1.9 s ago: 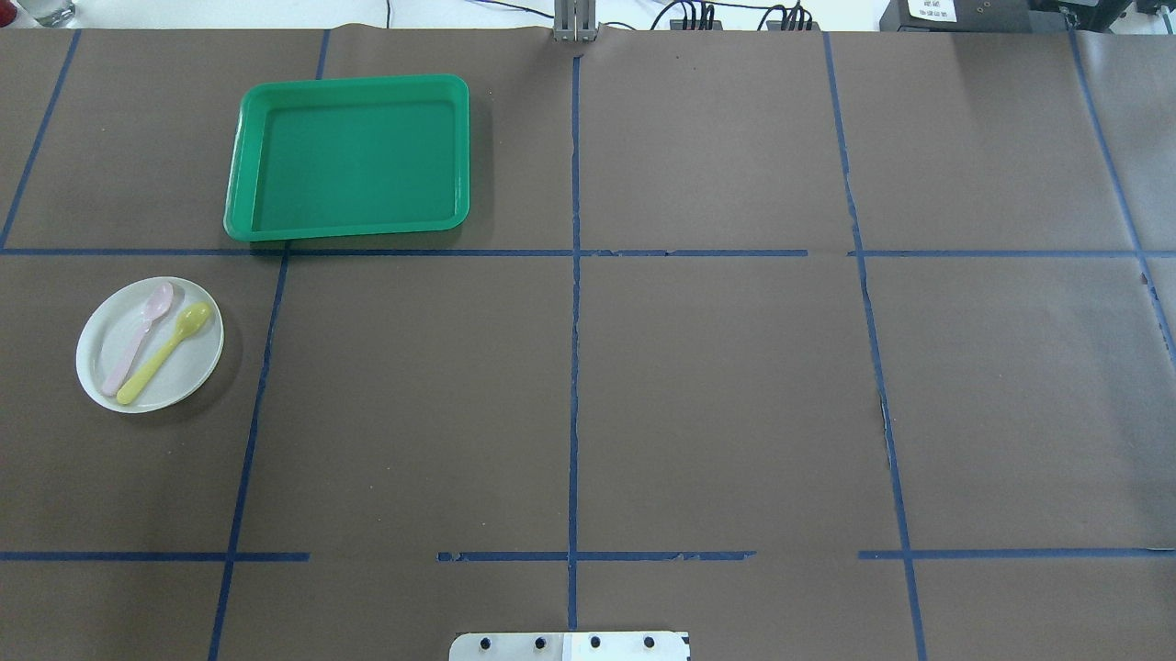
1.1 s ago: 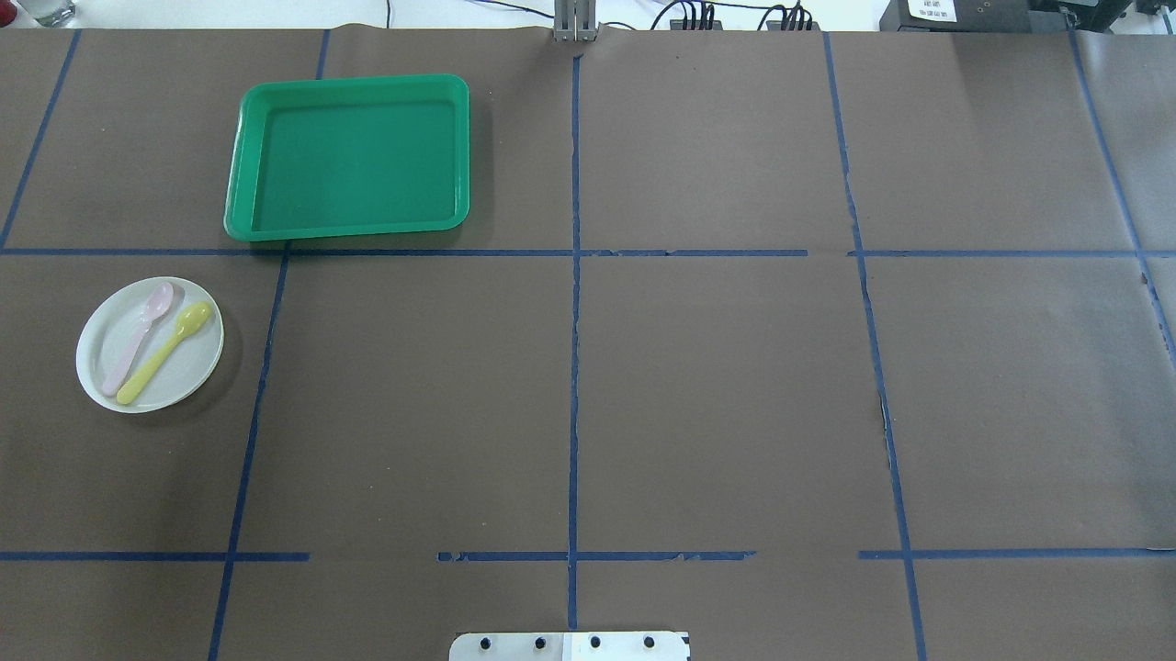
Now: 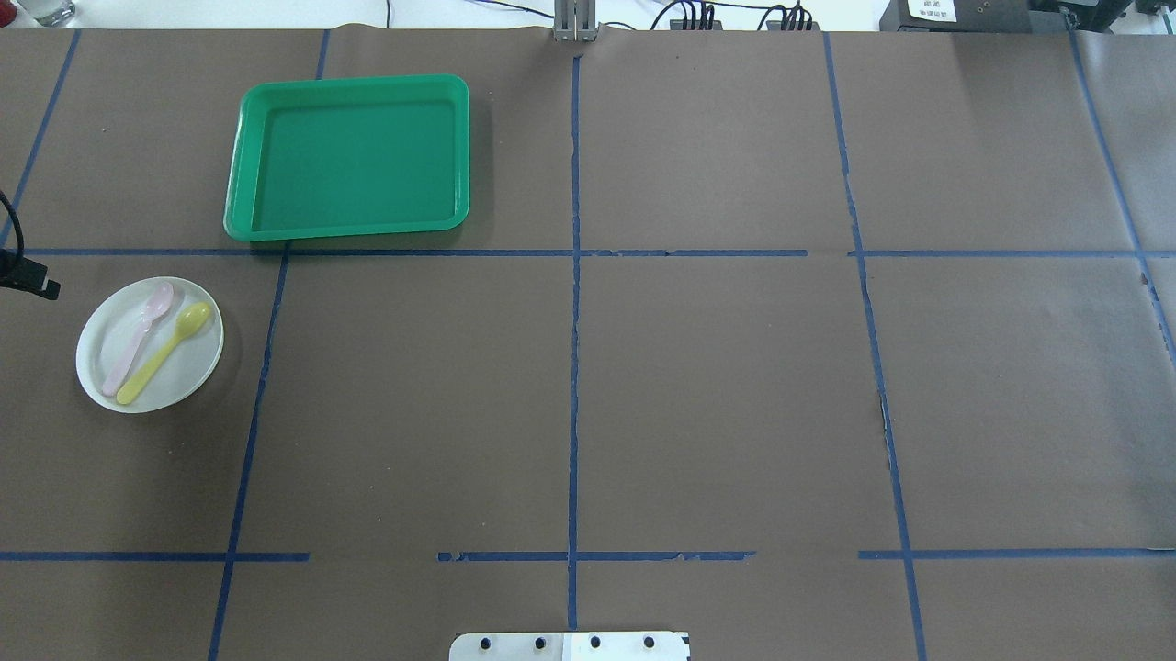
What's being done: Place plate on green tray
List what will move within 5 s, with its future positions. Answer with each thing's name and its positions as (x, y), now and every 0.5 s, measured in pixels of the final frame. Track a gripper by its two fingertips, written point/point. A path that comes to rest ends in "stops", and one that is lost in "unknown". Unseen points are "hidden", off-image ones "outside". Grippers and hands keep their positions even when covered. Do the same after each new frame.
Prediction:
white plate: (149, 345) (149, 345) (149, 345) (149, 345) (151, 344) (153, 342) (151, 342) (140, 339) (117, 312) (147, 269) (236, 192)
pink spoon: (140, 336) (140, 336) (140, 336) (140, 336) (142, 335) (144, 333) (141, 332) (129, 330) (108, 306) (137, 264) (220, 191)
yellow spoon: (165, 351) (165, 351) (165, 351) (165, 351) (168, 349) (171, 348) (170, 348) (162, 348) (141, 320) (171, 277) (259, 193)
black robot gripper: (59, 292)/(4, 301) (90, 305)/(28, 310) (113, 320)/(54, 320) (121, 325)/(64, 325) (115, 326)/(77, 328) (108, 328)/(90, 331) (99, 327)/(91, 331) (83, 323)/(76, 327) (61, 302)/(54, 307) (88, 268)/(80, 272) (173, 205)/(166, 211)

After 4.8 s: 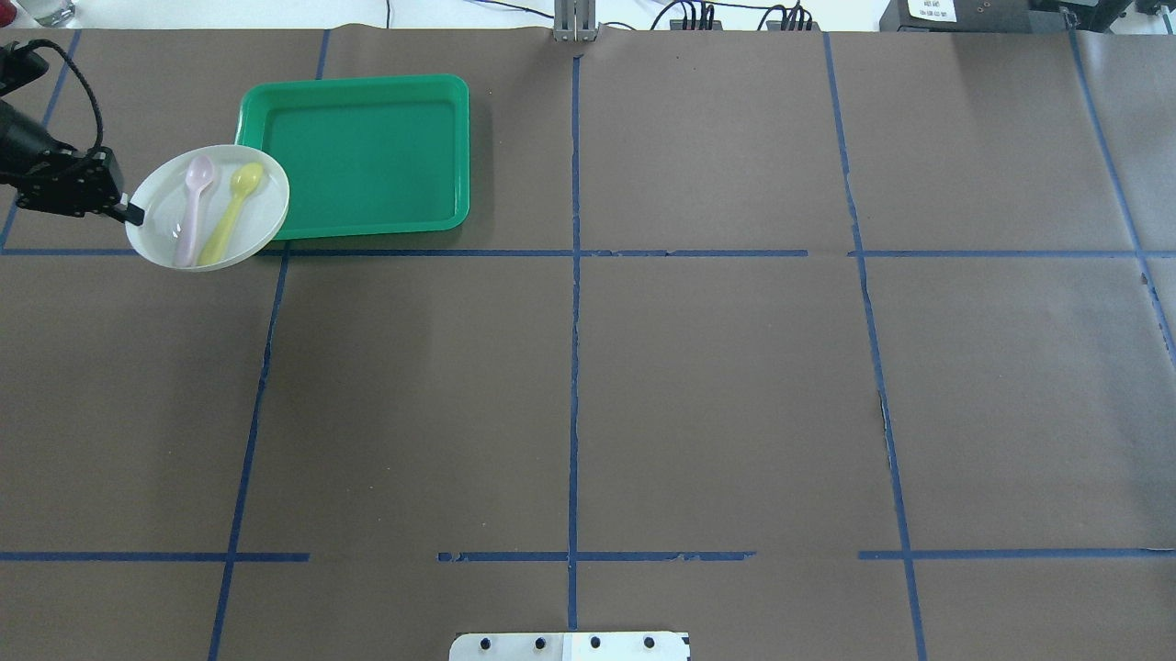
white plate: (208, 207) (296, 159) (322, 152) (340, 149) (357, 150) (360, 160) stops
pink spoon: (193, 206) (279, 161) (305, 155) (324, 154) (341, 155) (346, 163) stops
yellow spoon: (232, 209) (316, 159) (341, 151) (358, 147) (373, 147) (375, 158) stops
black robot gripper: (143, 217)/(136, 222) (238, 180)/(231, 186) (267, 176)/(260, 182) (288, 176)/(281, 183) (308, 176)/(297, 186) (314, 164)/(276, 197) (290, 140)/(233, 174) (208, 130)/(141, 156) (127, 130)/(55, 151) outside outside

